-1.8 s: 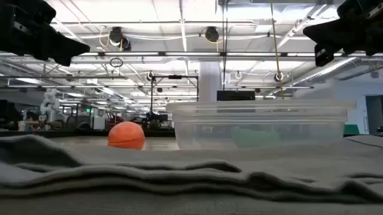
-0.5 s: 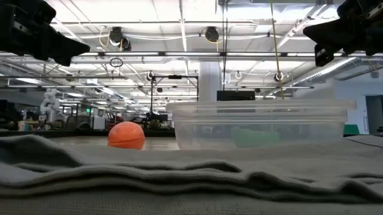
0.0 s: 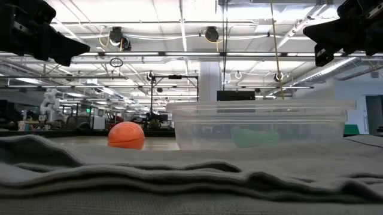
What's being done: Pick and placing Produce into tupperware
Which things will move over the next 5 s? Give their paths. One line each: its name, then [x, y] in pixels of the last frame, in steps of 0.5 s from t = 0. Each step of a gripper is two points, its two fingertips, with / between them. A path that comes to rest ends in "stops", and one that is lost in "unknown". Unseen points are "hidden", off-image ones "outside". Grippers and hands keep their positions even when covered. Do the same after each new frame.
robot's left gripper: [89, 50]/[88, 49] [89, 50]/[88, 49] [89, 50]/[88, 49] [89, 50]/[88, 49] [89, 50]/[88, 49] [89, 50]/[88, 49] [89, 50]/[88, 49] [89, 50]/[88, 49] [89, 50]/[88, 49] [91, 27]/[90, 25] [99, 31]/[99, 31]

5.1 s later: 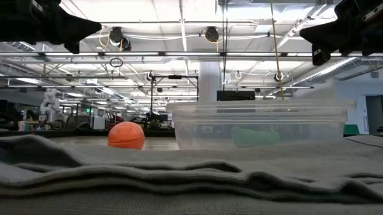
robot's left gripper: [102, 27]/[101, 26] [111, 30]/[111, 30] [112, 25]/[111, 24] [98, 28]/[98, 28] [87, 21]/[87, 21] [92, 31]/[92, 31] [93, 38]/[93, 38] [93, 38]/[93, 38] [93, 41]/[93, 41] [93, 44]/[92, 44] [93, 45]/[92, 44]
robot's right gripper: [300, 33]/[300, 33] [293, 44]/[293, 44] [292, 40]/[292, 40] [295, 27]/[295, 27] [299, 19]/[299, 19] [297, 28]/[297, 28] [294, 35]/[294, 35] [325, 11]/[325, 12] [382, 27]/[355, 44] outside outside

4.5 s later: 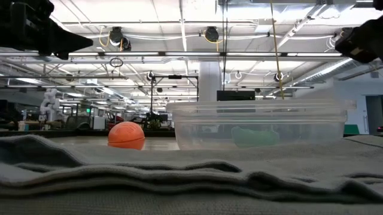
red toy strawberry: hidden hidden hidden hidden hidden hidden [381, 29] hidden [294, 27] [285, 45] [274, 68]
robot's right gripper: outside outside outside outside outside outside outside outside/[318, 7] [301, 18]/[290, 30] [265, 33]/[253, 45] [276, 65]/[259, 76]

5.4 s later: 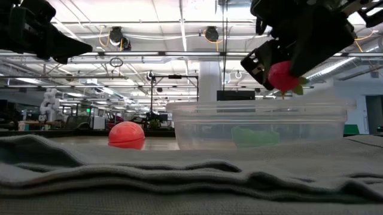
red toy strawberry: [285, 77] [284, 101] [283, 109] [282, 117] [283, 132] [284, 137] [286, 136] [293, 136] [298, 137] stops
robot's right gripper: [288, 75]/[269, 85] [289, 102]/[268, 108] [296, 101]/[272, 106] [280, 103]/[259, 107] [290, 140]/[267, 142] [299, 143]/[270, 145] [286, 111]/[255, 116] [263, 40]/[245, 49] [272, 22]/[271, 23] [284, 18]/[284, 18] [293, 21]/[293, 21]

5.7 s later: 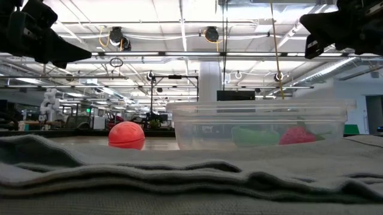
robot's left gripper: [91, 57]/[90, 56] [98, 41]/[97, 40] [127, 41]/[126, 41] [146, 41]/[145, 40] [161, 37]/[160, 35] [175, 52]/[173, 49] [166, 50]/[163, 49] [151, 62]/[131, 62] [162, 76]/[113, 78] [150, 105]/[94, 129] [147, 112]/[96, 137]
robot's right gripper: [300, 21]/[300, 21] [300, 27]/[300, 27] [300, 27]/[300, 27] [300, 27]/[300, 27] [300, 29]/[300, 29] [300, 30]/[300, 30] [300, 33]/[300, 33] [300, 36]/[300, 36] [300, 37]/[300, 37] [300, 40]/[300, 40] [300, 41]/[300, 41]

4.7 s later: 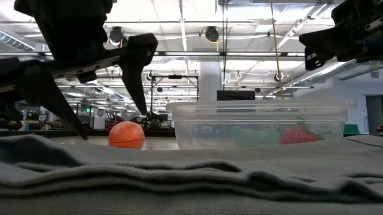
orange toy carrot: [126, 137] [126, 137] [126, 137] [126, 137] [125, 137] [144, 105] [163, 74] [182, 42] [229, 43] [257, 59] [265, 74]
robot's left gripper: [144, 112]/[87, 137] [145, 111]/[92, 136] [160, 130]/[105, 155] [162, 140]/[105, 162] [146, 148]/[113, 159] [160, 120]/[132, 129] [170, 66]/[152, 66] [196, 48]/[189, 39] [241, 48]/[236, 36] [270, 72]/[263, 61] [277, 94]/[270, 85]

